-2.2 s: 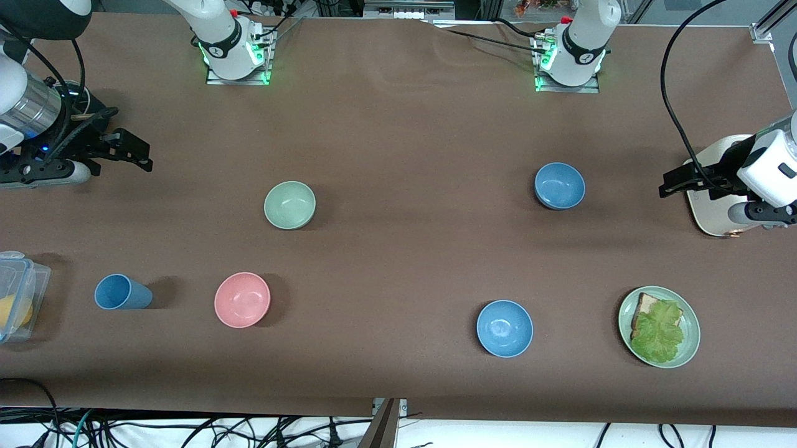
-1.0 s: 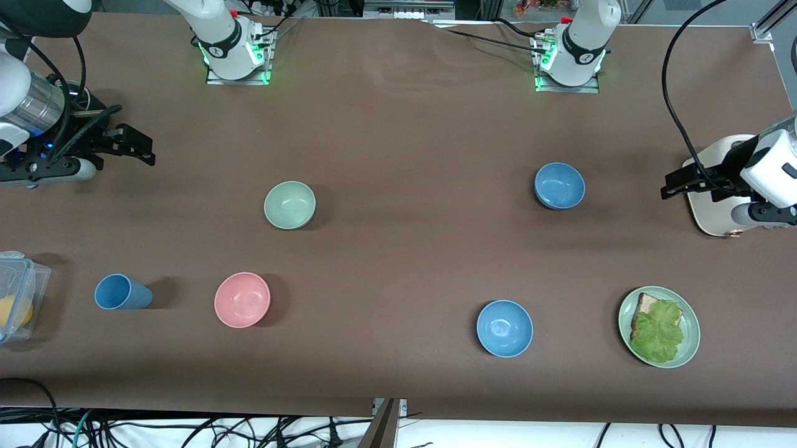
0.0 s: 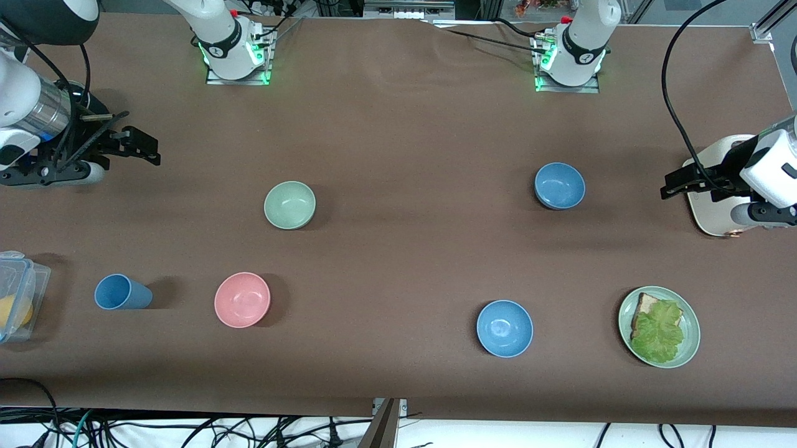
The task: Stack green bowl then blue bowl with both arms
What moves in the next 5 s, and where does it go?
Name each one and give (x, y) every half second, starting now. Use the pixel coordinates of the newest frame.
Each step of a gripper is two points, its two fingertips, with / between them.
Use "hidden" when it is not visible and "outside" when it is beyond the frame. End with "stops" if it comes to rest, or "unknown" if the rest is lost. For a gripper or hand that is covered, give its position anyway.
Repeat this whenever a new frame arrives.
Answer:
green bowl: (290, 205) (290, 205) (290, 205) (290, 205) (293, 206) (297, 206) (323, 202) (387, 191) (415, 187) (405, 191) (400, 193)
robot's left gripper: (664, 194)/(710, 196) (664, 194)/(710, 196) (664, 194)/(710, 196) (664, 194)/(710, 196) (664, 194)/(710, 196) (664, 194)/(710, 196) (663, 196)/(708, 198) (661, 197)/(706, 199) (659, 202)/(704, 203) (645, 211)/(687, 212) (593, 213)/(630, 215)
robot's right gripper: (111, 165)/(157, 161) (124, 164)/(170, 159) (143, 169)/(186, 163) (216, 185)/(251, 182) (246, 194)/(277, 191) (267, 204)/(286, 202) (287, 209)/(288, 209) (372, 188)/(373, 188) (381, 192)/(395, 195) (280, 219)/(317, 226) (177, 212)/(216, 215)

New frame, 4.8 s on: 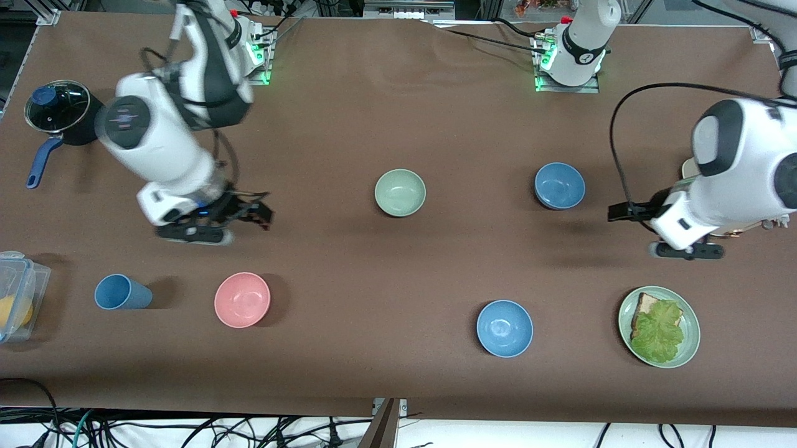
blue bowl: (559, 185) (559, 185) (559, 185) (559, 185) (558, 186) (549, 195) (485, 201) (427, 192) (400, 184) stops
robot's left gripper: (612, 217)/(650, 219) (583, 209)/(617, 211) (574, 200)/(605, 204) (566, 189)/(596, 194) (573, 191)/(581, 192) (567, 199)/(568, 199) (509, 205)/(511, 205) (443, 193)/(445, 193) (422, 184)/(423, 184) (417, 181)/(421, 181) (413, 189)/(434, 191)
robot's right gripper: (227, 222)/(266, 225) (159, 186)/(199, 188) (134, 170)/(176, 172) (132, 169)/(176, 171) (128, 164)/(172, 166) (117, 162)/(162, 165) (120, 162)/(165, 165) (120, 162)/(165, 165) (122, 164)/(167, 166) (132, 169)/(177, 171) (134, 170)/(178, 172)

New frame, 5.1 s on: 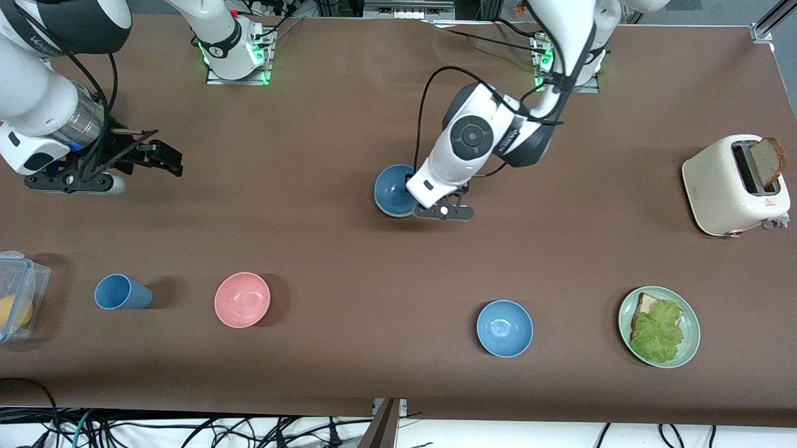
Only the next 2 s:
robot's left gripper: (414, 191)/(439, 192) (462, 213)/(502, 212) (577, 216)/(619, 218) (639, 198)/(685, 201) (646, 183)/(692, 186)

